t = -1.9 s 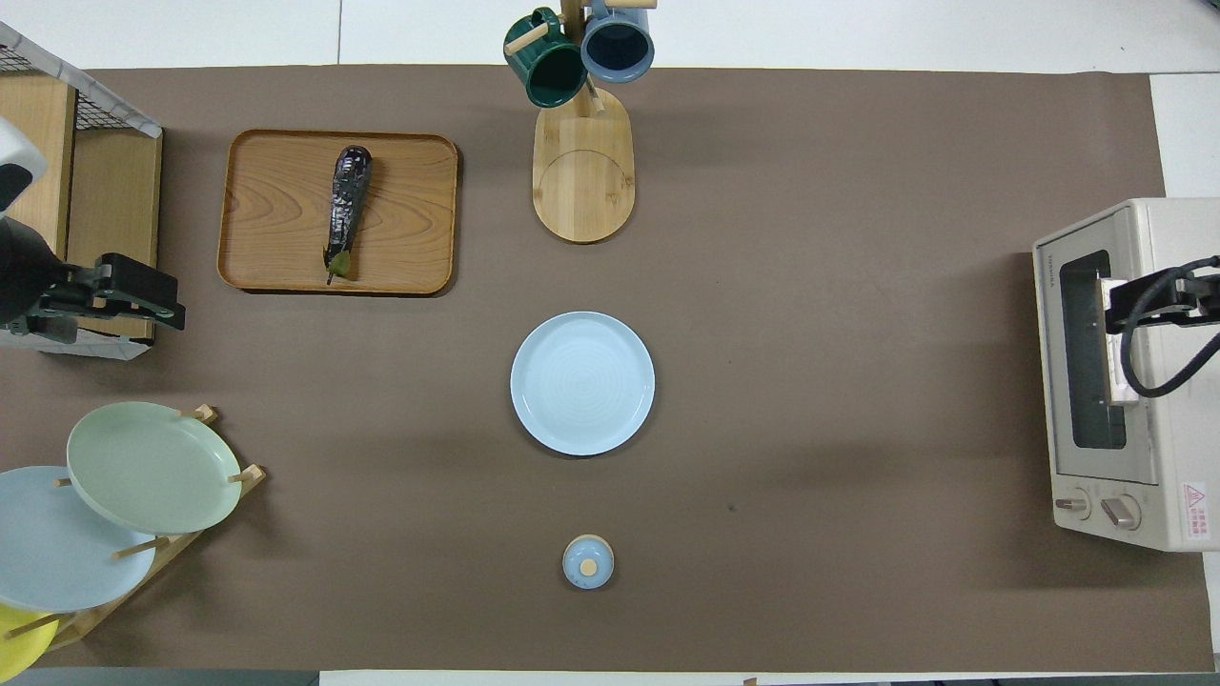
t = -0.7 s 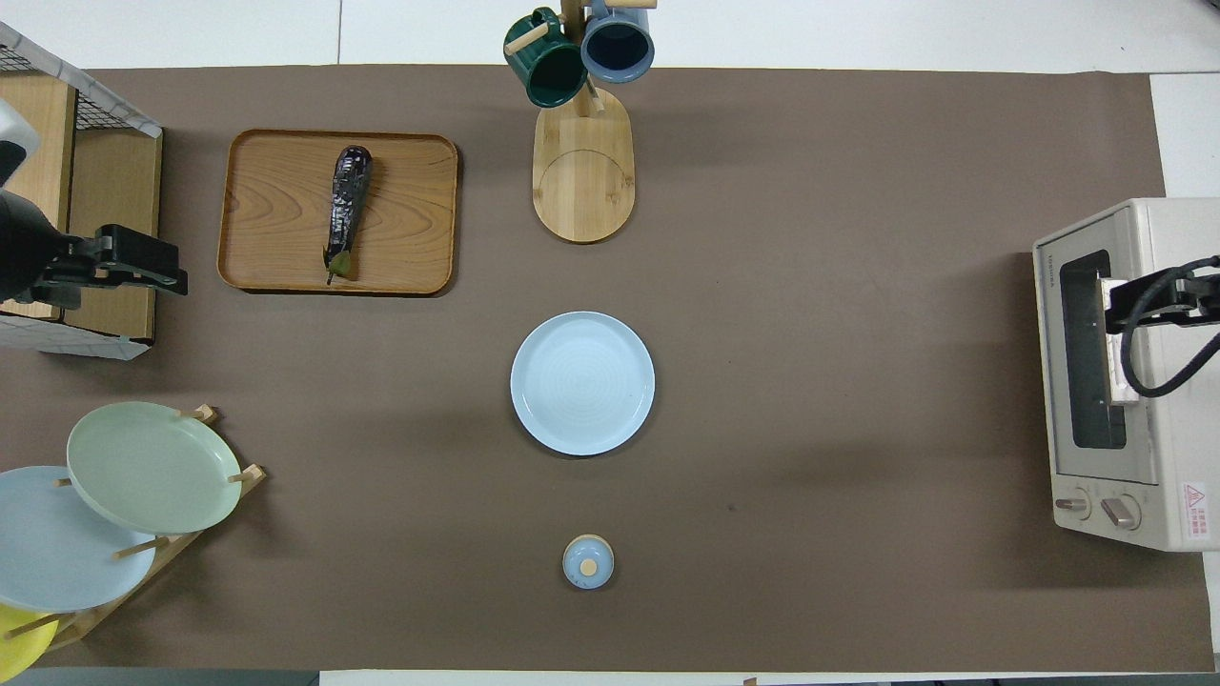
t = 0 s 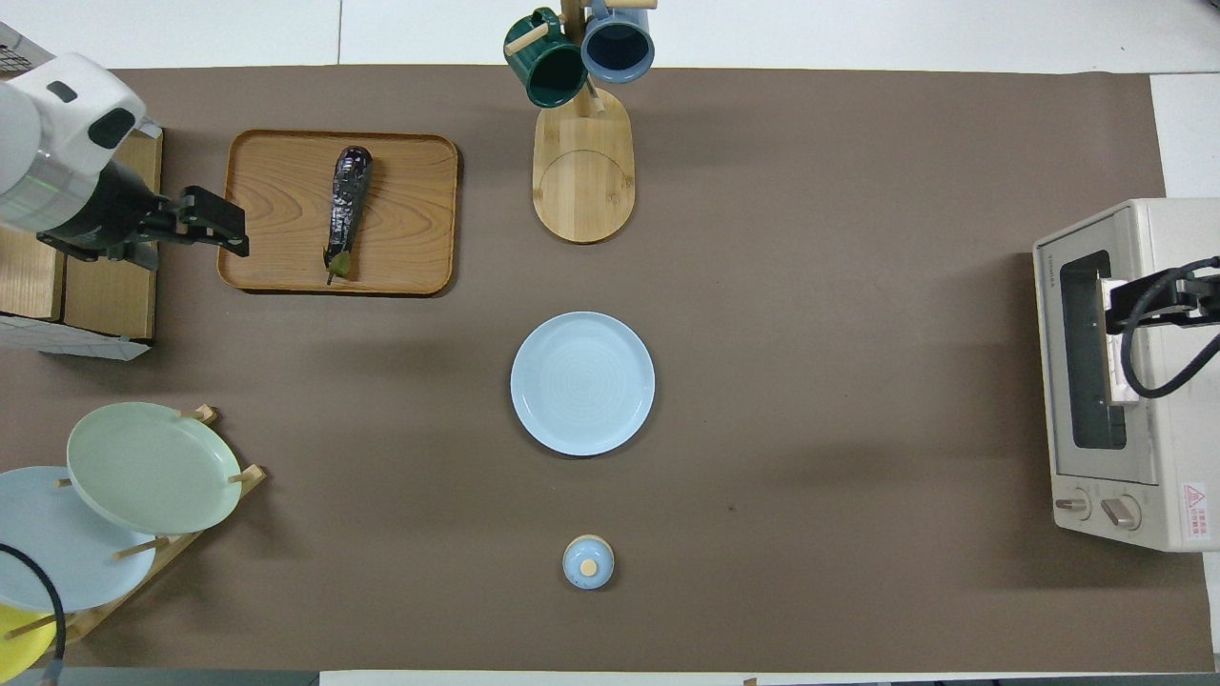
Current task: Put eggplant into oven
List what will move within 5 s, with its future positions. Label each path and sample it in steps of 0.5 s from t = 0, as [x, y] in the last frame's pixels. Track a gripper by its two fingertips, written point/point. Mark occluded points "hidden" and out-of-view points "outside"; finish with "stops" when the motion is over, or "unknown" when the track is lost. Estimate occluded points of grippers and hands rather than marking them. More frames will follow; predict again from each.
dark purple eggplant: [347, 210] [347, 210] [347, 210] [347, 210] [347, 209] [345, 208] [330, 200] [469, 294] [571, 395] [578, 427] [570, 413]
toaster oven door: [1094, 347] [1094, 347] [1094, 347] [1094, 347] [1094, 347] [1094, 347] [1094, 347] [1094, 347] [1094, 347] [1082, 347] [1044, 349]
robot's left gripper: [237, 243]/[151, 256] [305, 216]/[234, 220] [352, 207]/[287, 202] [357, 216]/[296, 204] [359, 228]/[325, 220] [350, 225]/[331, 221] [331, 221]/[310, 217] [472, 304]/[448, 302] [593, 424]/[571, 422] [585, 433]/[564, 432] [570, 414]/[549, 414]
robot's right gripper: outside/[1118, 321] outside/[1118, 321] outside/[1118, 321] outside/[1118, 321] outside/[1118, 321] [1192, 311]/[1096, 310] [1101, 332]/[1092, 332] [1129, 345]/[1128, 345] [1124, 357]/[1124, 357] [1105, 362]/[1104, 362] [992, 358]/[991, 358]

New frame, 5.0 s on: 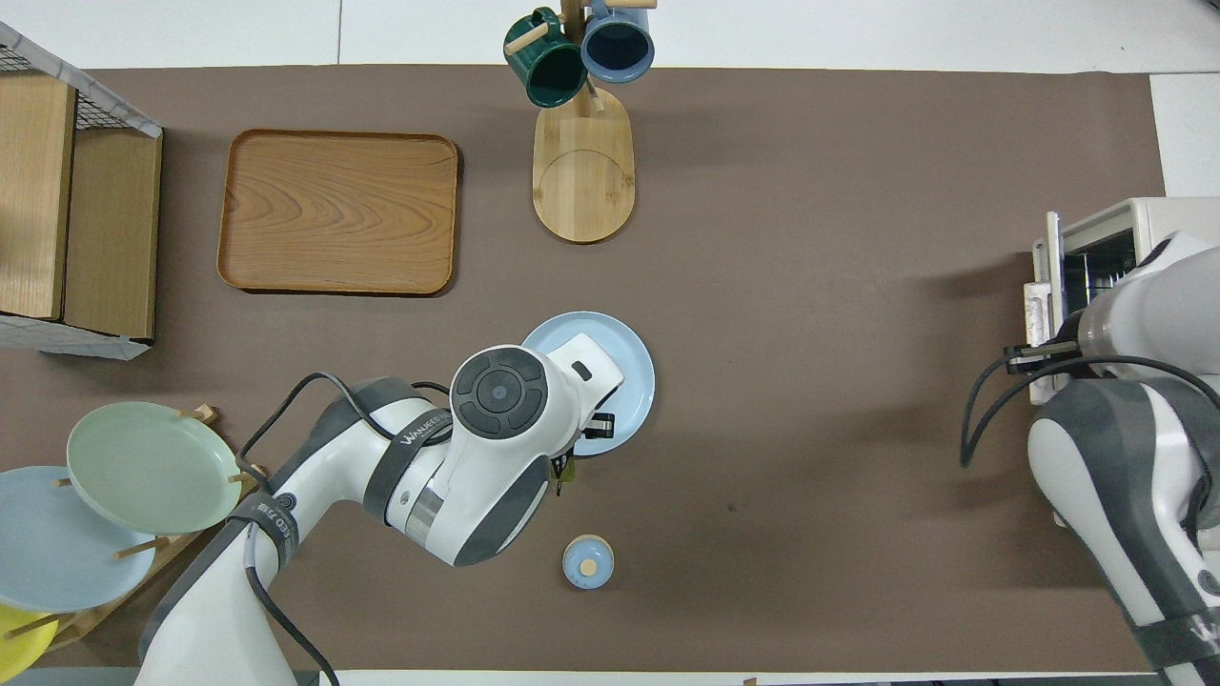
dark purple eggplant: [570, 415] [566, 396] [571, 383] hidden hidden [571, 381] [570, 381] [568, 381] [655, 363] hidden [1081, 354]
light blue plate: [581, 383] [581, 383] [581, 383] [581, 383] [581, 383] [581, 383] [580, 384] [580, 385] [667, 369] [912, 339] [1028, 357]
toaster oven door: [1048, 349] [1002, 355] [991, 358] stops
robot's left gripper: [571, 417]/[550, 416] [584, 399]/[549, 400] [552, 351]/[481, 358] [346, 252]/[267, 262] [255, 277]/[166, 282] [225, 341]/[129, 344] [187, 326]/[82, 326] [194, 323]/[91, 325] [196, 320]/[94, 322] [206, 321]/[105, 323] [207, 321]/[107, 322]
robot's right gripper: [1004, 360]/[1003, 360] [921, 349]/[921, 349] [902, 342]/[902, 342] [738, 332]/[720, 333] [524, 340]/[499, 339] [498, 365]/[462, 368] [525, 384]/[490, 389] [518, 388]/[514, 389] [588, 373]/[586, 373] [823, 329]/[821, 329] [987, 373]/[984, 373]

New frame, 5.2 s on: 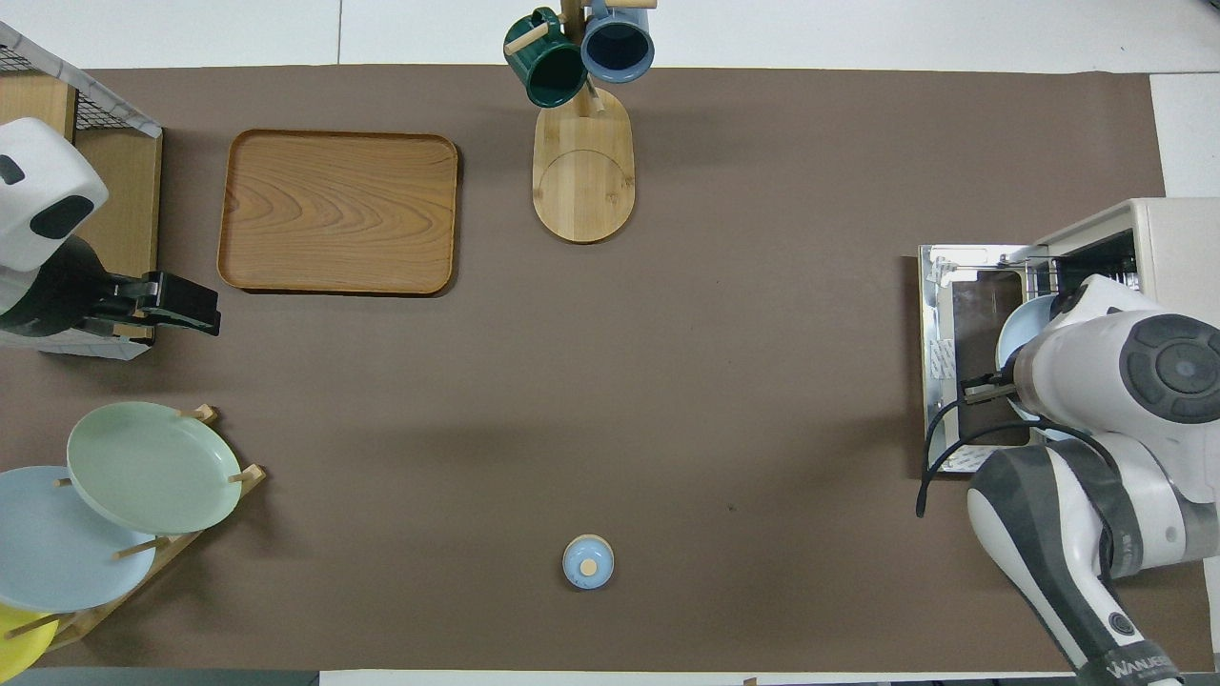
dark purple eggplant: [1081, 354] [1090, 356] [1097, 356] [1101, 356] [1108, 356] [1108, 356] [1108, 356] [1108, 356] [1108, 356] hidden hidden
light blue plate: [1071, 368] [1083, 368] [1089, 368] [1092, 368] [1104, 368] [1104, 368] [1104, 368] [1104, 368] [1104, 368] hidden [1148, 364]
toaster oven door: [989, 358] [989, 358] [989, 358] [989, 358] [989, 358] [989, 358] [989, 358] [990, 358] [1015, 354] [1079, 348] [1094, 347]
robot's right gripper: [1005, 378]/[1003, 379] [1022, 380]/[1020, 381] [1031, 380]/[1013, 384] [966, 353]/[965, 354] [898, 359]/[898, 359] [908, 363]/[908, 363] [909, 367]/[908, 367] [914, 366]/[913, 366] [942, 349]/[941, 349] [1088, 329]/[1087, 329] [1165, 310]/[1164, 310]

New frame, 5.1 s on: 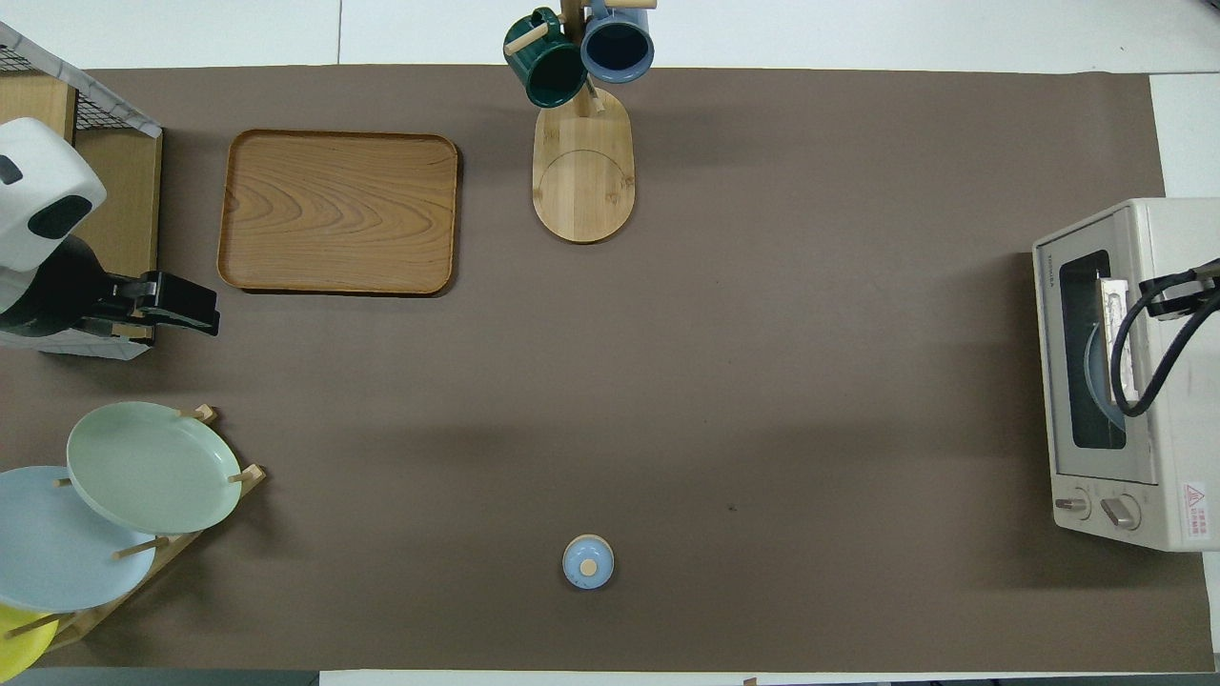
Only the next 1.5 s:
robot's right gripper: [1169, 306]/[1168, 306] [1164, 315]/[1108, 323] [1196, 305]/[1091, 320] [1186, 305]/[1084, 319]

